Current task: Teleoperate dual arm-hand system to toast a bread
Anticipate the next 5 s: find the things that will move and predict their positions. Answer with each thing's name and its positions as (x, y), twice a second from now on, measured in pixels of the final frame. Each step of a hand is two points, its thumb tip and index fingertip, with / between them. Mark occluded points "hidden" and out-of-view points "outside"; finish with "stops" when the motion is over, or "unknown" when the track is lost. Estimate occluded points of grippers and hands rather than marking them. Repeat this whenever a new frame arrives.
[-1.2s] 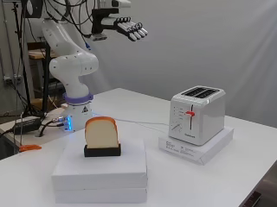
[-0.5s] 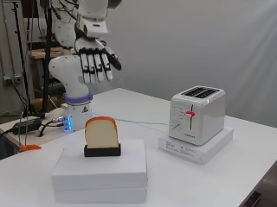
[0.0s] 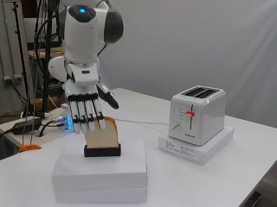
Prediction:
slice of bread: (102, 135) (103, 133) (120, 116) (178, 79) (192, 80) (206, 81) (206, 78) (206, 87) (206, 91) (206, 95) (206, 99)
five-fingered robot hand: (117, 107)/(103, 129) (113, 115)/(108, 133) (119, 106)/(122, 110) (172, 75)/(182, 70) (185, 76)/(199, 75) (198, 77)/(216, 80) (198, 74)/(218, 78) (209, 74)/(226, 81) (204, 85)/(219, 93) (199, 99)/(213, 108) (194, 114)/(206, 124)

